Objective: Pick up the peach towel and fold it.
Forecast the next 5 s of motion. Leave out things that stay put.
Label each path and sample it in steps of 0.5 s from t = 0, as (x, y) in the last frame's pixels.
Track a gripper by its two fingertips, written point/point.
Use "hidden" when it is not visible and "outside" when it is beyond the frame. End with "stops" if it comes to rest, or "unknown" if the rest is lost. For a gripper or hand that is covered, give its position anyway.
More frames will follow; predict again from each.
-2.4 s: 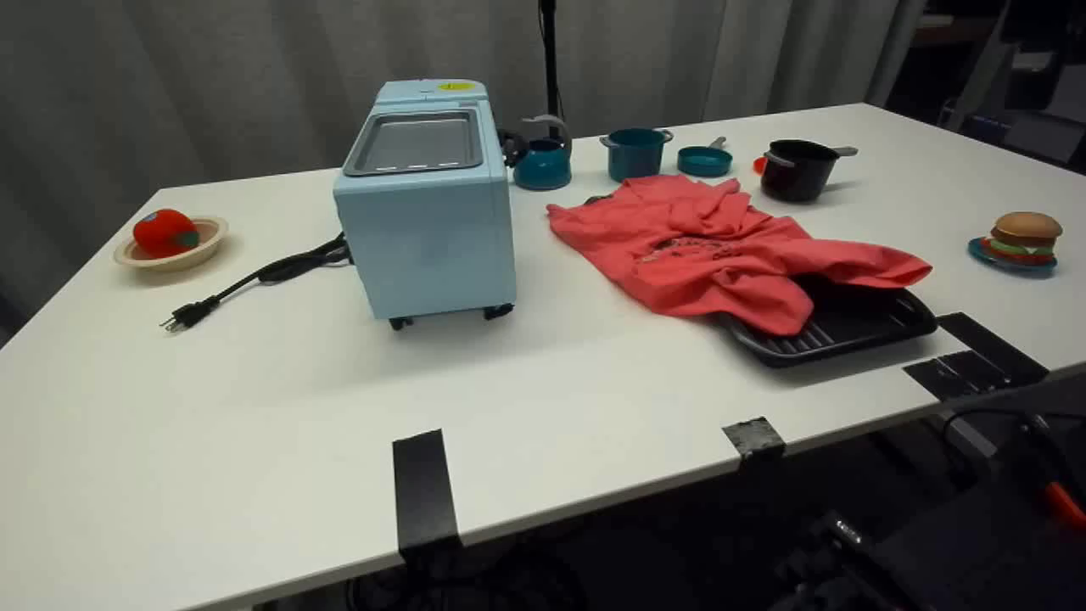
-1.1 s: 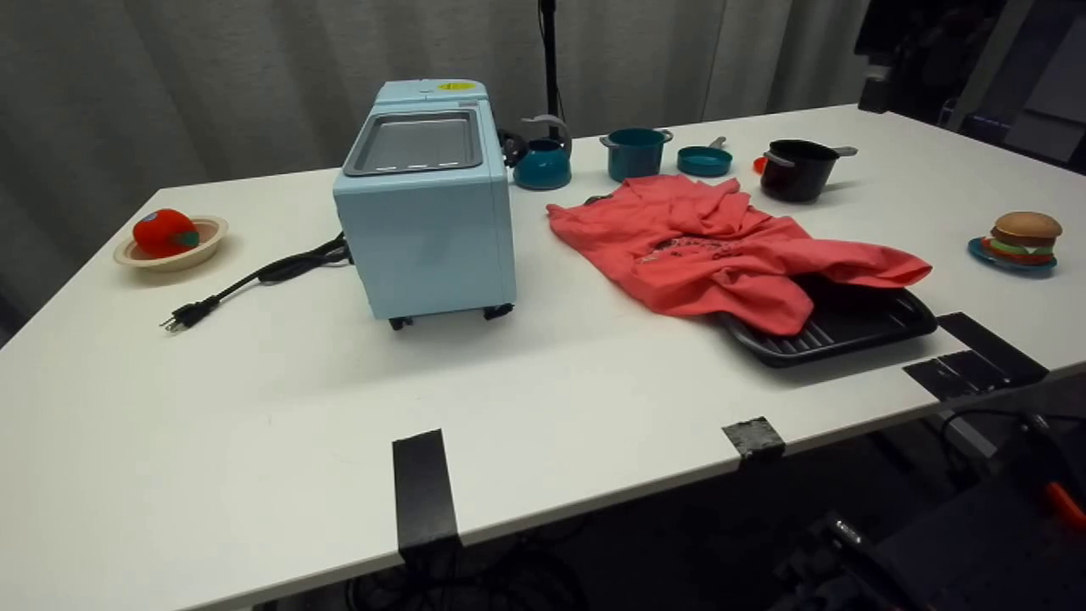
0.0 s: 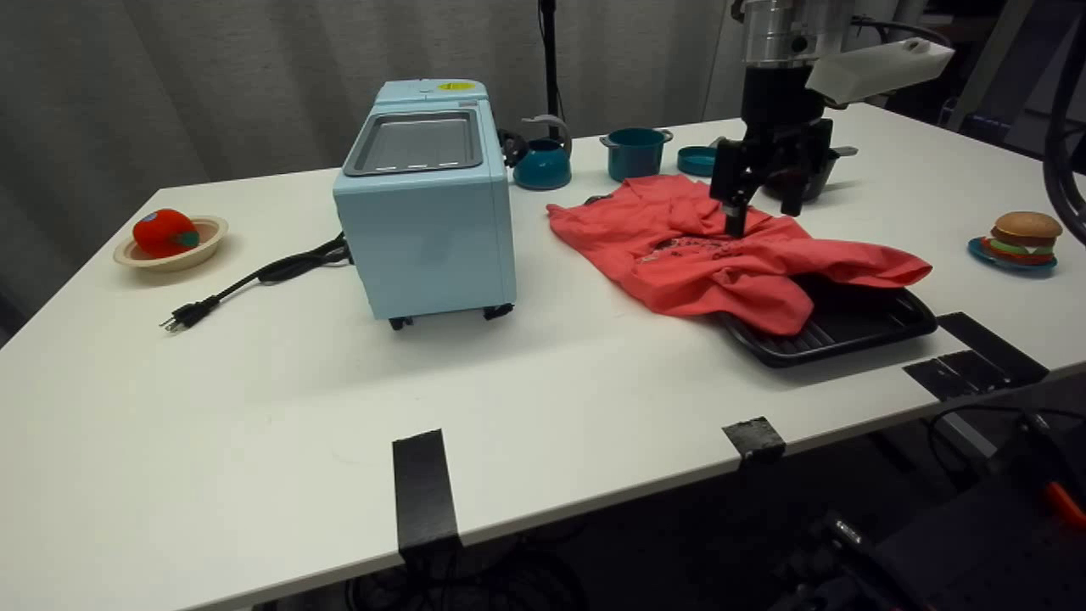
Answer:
peach towel: (714, 248) (714, 248) (714, 248) (716, 249) (716, 247) (716, 243) (713, 234) (685, 205) (663, 200) (667, 222) (667, 222)
gripper: (788, 215)/(737, 235) (789, 222)/(739, 243) (784, 261)/(737, 283) (778, 299)/(735, 321) (769, 309)/(750, 318) (775, 300)/(768, 303) (767, 233)/(760, 235) (715, 143)/(708, 145) (667, 120)/(647, 122) (692, 128)/(642, 134) (702, 166)/(648, 175)

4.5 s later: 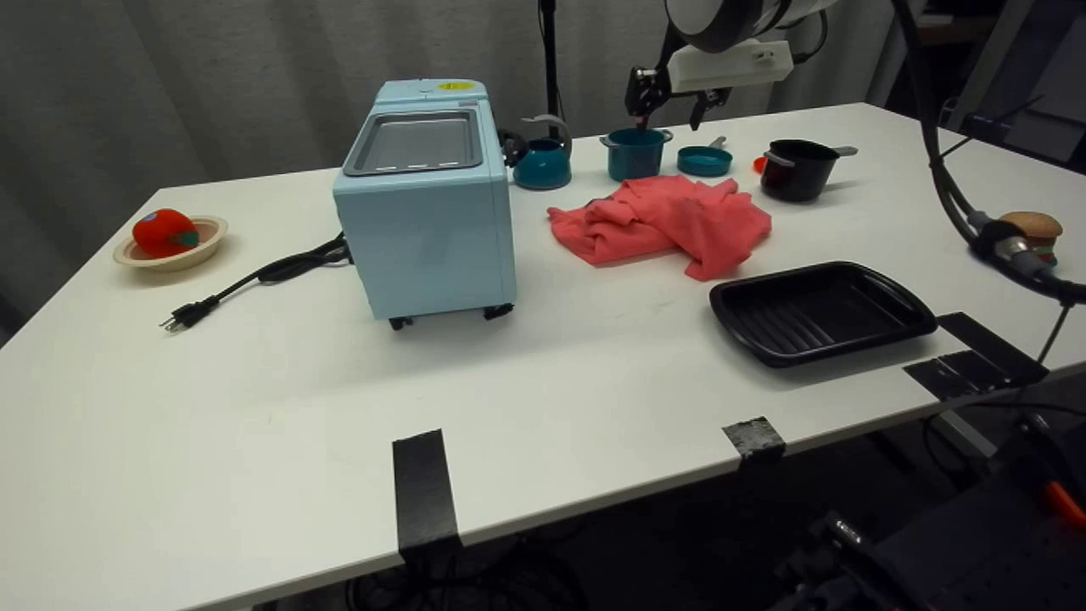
peach towel: (667, 222) (667, 222) (667, 222) (667, 222) (667, 222) (667, 220) (668, 205) (667, 192) (666, 200) stops
gripper: (689, 127)/(641, 133) (703, 163)/(648, 172) (704, 218)/(651, 227) (720, 249)/(669, 259) (714, 254)/(692, 258) (715, 233)/(711, 233) (725, 161)/(722, 162) (707, 130)/(698, 131) (726, 123)/(687, 124) (704, 132)/(653, 130) (647, 143)/(597, 144)

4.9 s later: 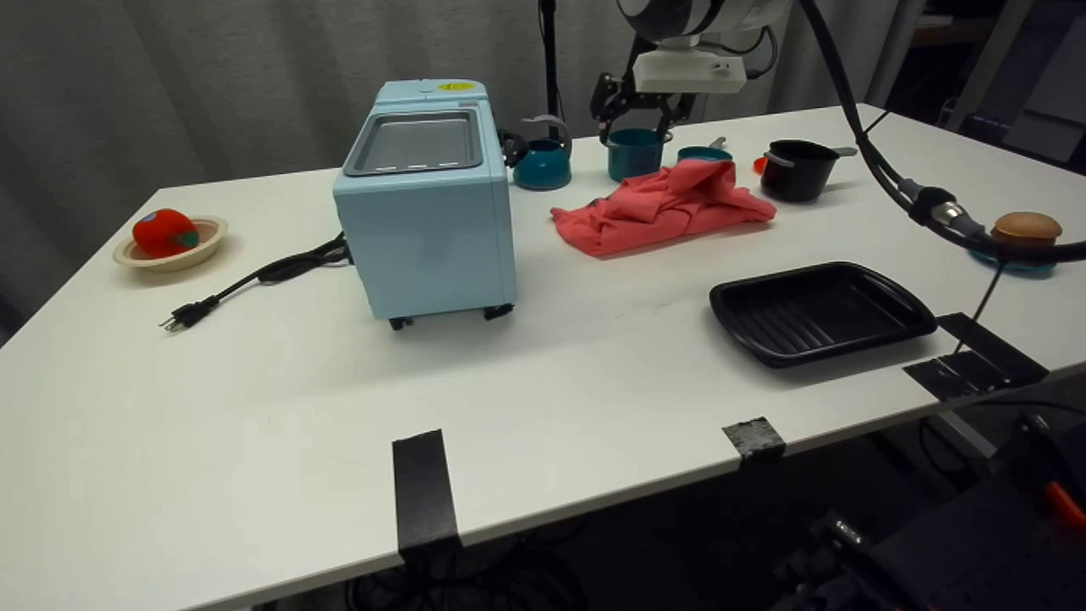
peach towel: (665, 209) (665, 209) (665, 209) (665, 209) (663, 210) (661, 209) (665, 203) (676, 186) (697, 178) (726, 180) (726, 184)
gripper: (655, 140)/(604, 141) (623, 174)/(573, 179) (627, 218)/(579, 225) (625, 237)/(578, 245) (614, 240)/(588, 244) (599, 242)/(596, 242) (618, 218)/(615, 217) (674, 159)/(670, 158) (725, 140)/(721, 140) (780, 151)/(776, 150) (795, 186)/(767, 184)

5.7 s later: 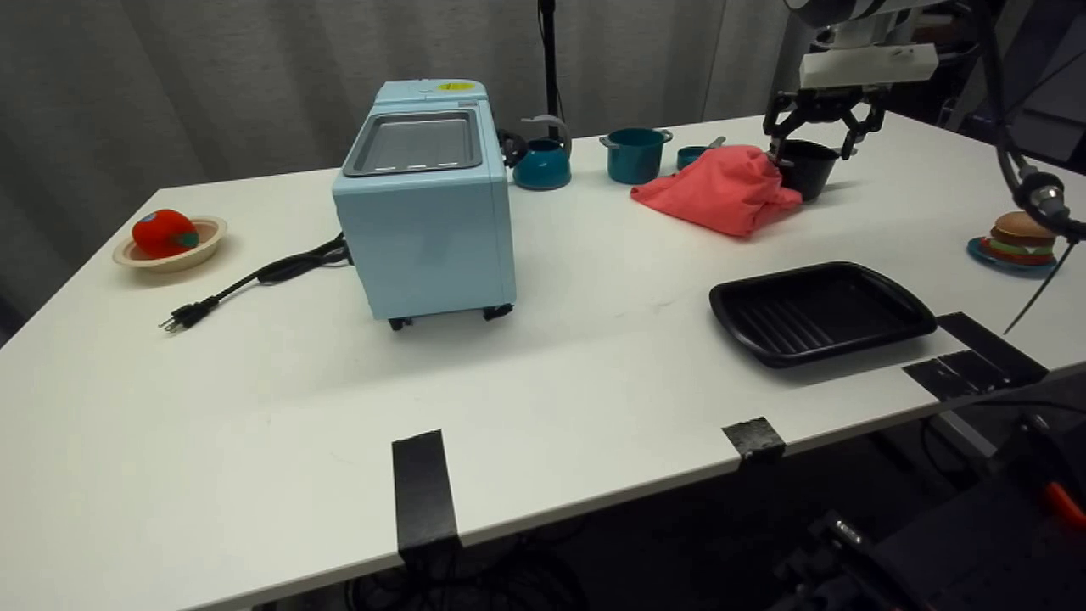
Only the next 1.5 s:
gripper: (842, 158)/(781, 160) (875, 110)/(807, 115) (914, 51)/(838, 53) (921, 48)/(844, 49)

